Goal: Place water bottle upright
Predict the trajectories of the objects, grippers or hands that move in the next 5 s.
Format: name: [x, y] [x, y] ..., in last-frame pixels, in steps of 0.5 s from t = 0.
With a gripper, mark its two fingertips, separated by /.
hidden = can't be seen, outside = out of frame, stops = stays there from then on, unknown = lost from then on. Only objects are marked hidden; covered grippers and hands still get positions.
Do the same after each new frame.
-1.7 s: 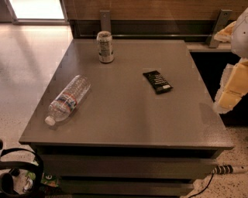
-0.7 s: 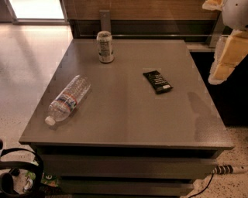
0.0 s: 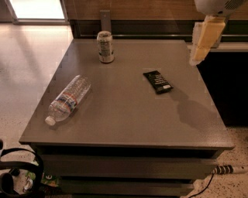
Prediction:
robot gripper with yellow fingers: [193, 63]/[178, 0] [181, 66]/[154, 4] [169, 68]/[129, 7] [166, 66]/[125, 6] [153, 62]/[108, 6] [136, 64]/[88, 13] [121, 73]/[71, 30] [107, 83]/[57, 46] [99, 91]/[49, 58] [93, 96]/[43, 65] [90, 97]/[39, 67]

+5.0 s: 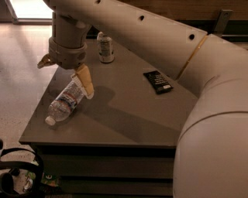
clear plastic water bottle: [69, 99] [69, 99] [69, 99] [69, 99] [69, 99] [69, 100] [68, 99] [67, 99] [72, 90] [79, 78] [91, 72]
robot gripper with yellow fingers: [90, 97]/[39, 67] [86, 100]/[32, 70] [81, 103]/[27, 77] [79, 108]/[26, 85] [82, 114]/[37, 94] [84, 119]/[48, 103] [75, 116]/[52, 104] [69, 114]/[54, 102] [73, 105]/[58, 92] [79, 93]/[66, 78] [88, 86]/[77, 70]

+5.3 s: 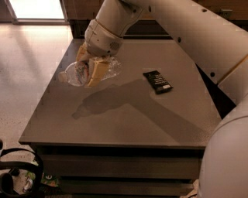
clear plastic water bottle: [91, 72] [93, 69] [102, 67] [107, 67] [106, 70] [102, 70] [95, 63] [98, 65] [98, 70] [99, 75] [99, 78]
robot gripper with yellow fingers: [88, 86]/[77, 70] [89, 83]/[79, 66] [96, 79]/[88, 61] [101, 78]/[94, 59] [98, 81]/[93, 60] [93, 82]/[91, 58] [83, 75]/[85, 49] [86, 75]/[88, 50] [86, 78]/[88, 56] [86, 80]/[88, 60] [85, 82]/[87, 64]

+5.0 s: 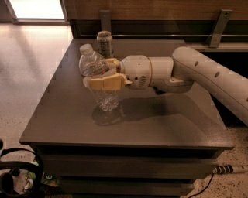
clear plastic water bottle: [99, 78] [93, 79] [86, 80] [86, 83] [87, 87] [87, 87] [87, 86] [89, 87] stops
robot gripper with yellow fingers: [85, 82]/[87, 64] [79, 82]/[82, 66] [71, 84]/[75, 67] [70, 86]/[74, 70] [71, 89]/[76, 73] [71, 89]/[76, 73] [71, 89]/[76, 73] [73, 89]/[78, 73] [74, 89]/[79, 73] stops

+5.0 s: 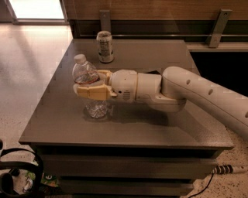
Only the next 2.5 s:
clear plastic water bottle: [90, 87] [90, 87] [89, 87] [87, 85] [75, 92] [63, 100]
robot gripper with yellow fingers: [75, 89]/[80, 73] [75, 89]/[80, 73] [74, 89]/[79, 73] [71, 90]/[78, 70] [71, 100]/[85, 67] [72, 108]/[91, 65]

